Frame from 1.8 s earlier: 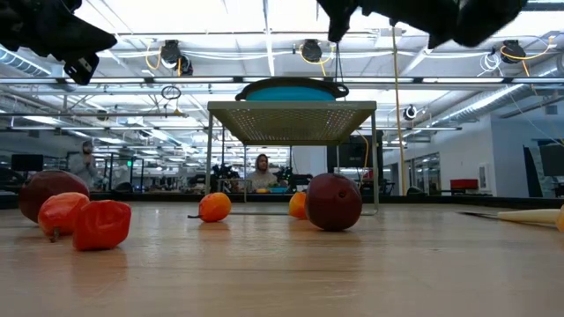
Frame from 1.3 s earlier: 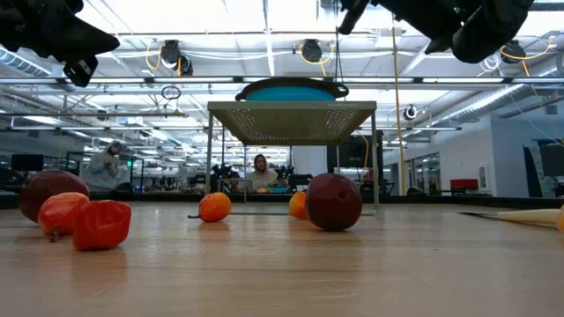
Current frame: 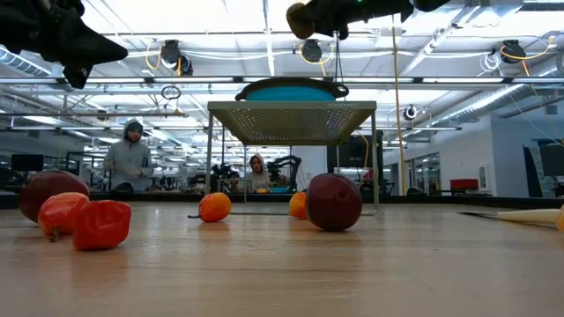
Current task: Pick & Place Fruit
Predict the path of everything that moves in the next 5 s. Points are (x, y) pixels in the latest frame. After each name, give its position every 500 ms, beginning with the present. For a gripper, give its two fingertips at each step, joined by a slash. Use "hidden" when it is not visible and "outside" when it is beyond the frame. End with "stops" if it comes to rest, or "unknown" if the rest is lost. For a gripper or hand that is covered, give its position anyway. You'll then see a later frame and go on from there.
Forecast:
brown kiwi: (301, 21) (299, 44) (297, 64) (296, 69) (297, 72) (295, 77) (296, 84) hidden hidden hidden hidden
robot's right gripper: (292, 16)/(299, 25) (295, 40)/(302, 45) (288, 64)/(294, 69) (289, 66)/(296, 74) (291, 71)/(297, 79) (289, 75)/(295, 84) (290, 82)/(296, 90) (291, 84)/(298, 93) (291, 78)/(298, 90) (304, 59)/(308, 69) (311, 36)/(311, 38)

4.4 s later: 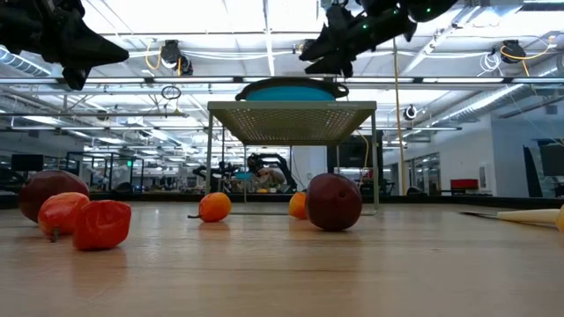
robot's left gripper: (129, 56)/(129, 54) (129, 55)/(128, 54) (127, 54)/(127, 52) (127, 53)/(126, 51) (126, 51)/(125, 50) (125, 52)/(125, 50) (128, 83)/(128, 81) (124, 105)/(124, 103) (107, 117)/(107, 116) (77, 114)/(78, 114) (51, 135)/(51, 134)
robot's right gripper: (300, 57)/(306, 70) (308, 39)/(309, 43) (331, 23)/(331, 23) (372, 17)/(372, 17) (398, 24)/(398, 24) (411, 54)/(411, 54) (411, 73)/(411, 73) (420, 52)/(420, 52) (434, 41)/(434, 41) (443, 39)/(443, 39) (447, 38)/(447, 38)

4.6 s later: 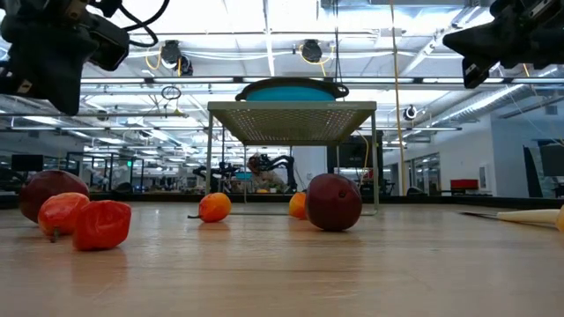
dark red plum: (54, 198) (54, 198) (54, 198) (54, 198) (54, 198) (54, 198) (54, 198) (54, 198) (54, 198) (50, 195) (71, 159)
robot's left gripper: (73, 115)/(73, 115) (51, 135)/(51, 135) (54, 133)/(57, 132) (59, 140)/(86, 129) (46, 147)/(100, 122) (46, 162)/(99, 140) (38, 195)/(96, 178) (26, 220)/(84, 209) (35, 218)/(78, 210) (34, 218)/(74, 210) (46, 186)/(86, 173)
robot's right gripper: (445, 41)/(445, 41) (447, 38)/(447, 38) (447, 38)/(447, 38) (451, 34)/(451, 34) (451, 34)/(451, 34) (451, 34)/(451, 34) (451, 29)/(451, 29) stops

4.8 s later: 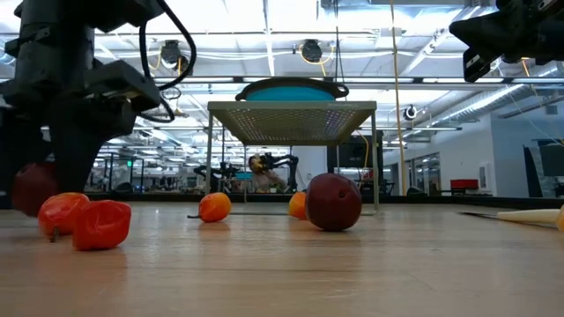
dark red plum: (45, 190) (110, 112) (176, 34) hidden hidden hidden hidden hidden hidden hidden hidden
robot's left gripper: (30, 208)/(69, 199) (97, 137)/(131, 117) (191, 45)/(206, 13) outside outside outside outside outside outside outside (242, 1)/outside

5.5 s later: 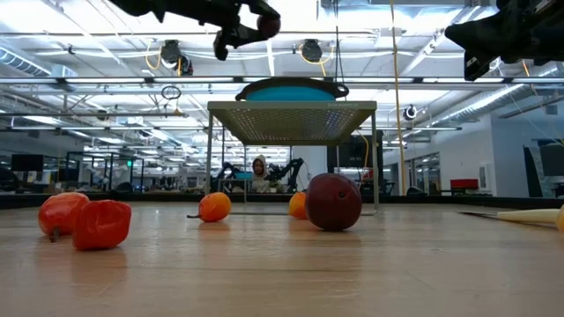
dark red plum: (269, 25) (285, 48) (286, 76) hidden hidden hidden hidden hidden hidden hidden hidden
robot's left gripper: (273, 32)/(281, 14) (287, 57)/(299, 48) (286, 80)/(298, 73) (274, 96)/(287, 88) (274, 97)/(286, 88) (273, 97)/(287, 88) (269, 82)/(287, 69) (270, 25)/(283, 5) outside outside outside

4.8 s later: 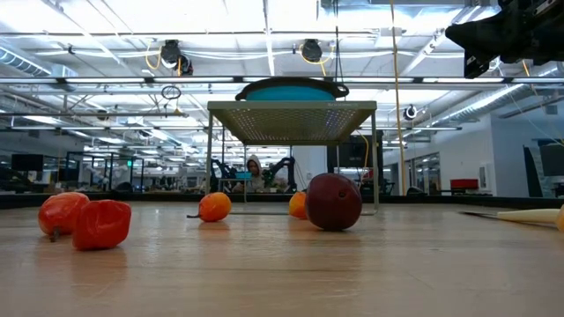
robot's left gripper: outside outside outside (194, 25)/(204, 12) (192, 62)/(203, 49) (136, 110)/(151, 99) (58, 113)/(82, 103) (57, 112)/(82, 102) (32, 132)/(107, 110) (15, 194)/(121, 167) (19, 227)/(110, 212)

